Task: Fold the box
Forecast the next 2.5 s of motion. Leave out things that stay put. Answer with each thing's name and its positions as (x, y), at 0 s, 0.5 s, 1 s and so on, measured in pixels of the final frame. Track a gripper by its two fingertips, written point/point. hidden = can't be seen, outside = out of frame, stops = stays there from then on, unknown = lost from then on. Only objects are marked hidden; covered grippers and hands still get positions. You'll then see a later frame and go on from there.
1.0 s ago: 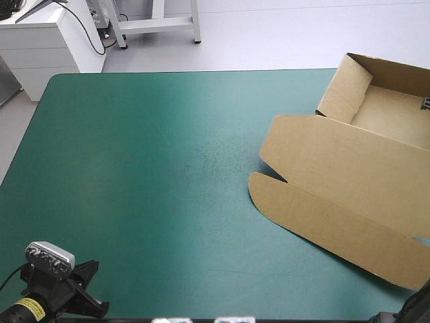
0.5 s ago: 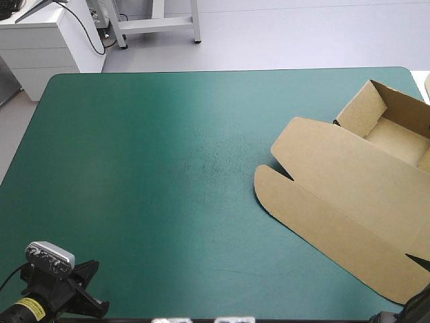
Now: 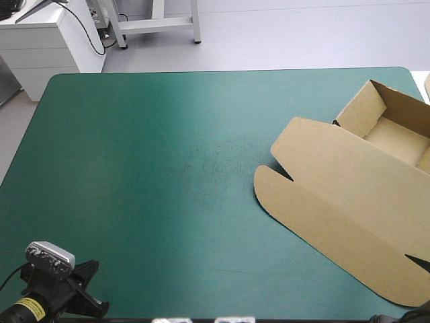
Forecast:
right gripper: outside (405, 134)/(423, 124) (367, 219)/(396, 205) (344, 300)/(371, 276) (342, 307)/(369, 282) (341, 307)/(369, 282)

